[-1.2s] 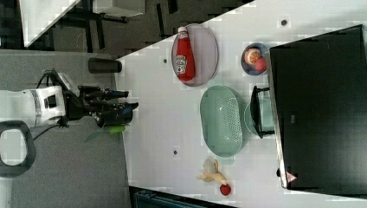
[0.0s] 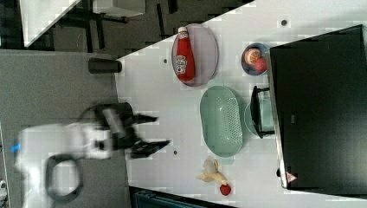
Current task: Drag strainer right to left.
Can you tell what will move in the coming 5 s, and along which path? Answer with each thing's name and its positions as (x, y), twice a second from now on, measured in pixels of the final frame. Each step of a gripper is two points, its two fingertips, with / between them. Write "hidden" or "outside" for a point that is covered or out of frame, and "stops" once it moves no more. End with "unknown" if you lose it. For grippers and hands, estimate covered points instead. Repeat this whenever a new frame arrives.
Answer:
green oval strainer: (221, 121) (221, 121) (219, 122) (213, 123) (202, 125) (190, 127) (181, 128) (172, 129) (164, 130) (157, 130) (154, 130)
black robot gripper: (158, 118)/(170, 141) (194, 116)/(201, 139) (215, 115)/(218, 138) (213, 117)/(216, 140) (200, 117)/(203, 139) (187, 118)/(189, 139) (177, 120)/(180, 140) (168, 122)/(170, 141) (161, 122)/(163, 141) (156, 121)/(158, 139) (149, 121)/(152, 138)

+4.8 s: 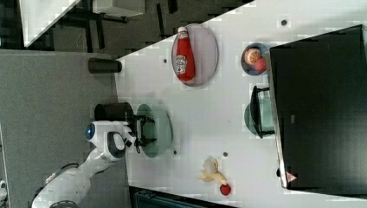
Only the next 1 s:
black robot gripper: (154, 121)/(157, 140) (141, 120)/(146, 135) (128, 120)/(136, 131)

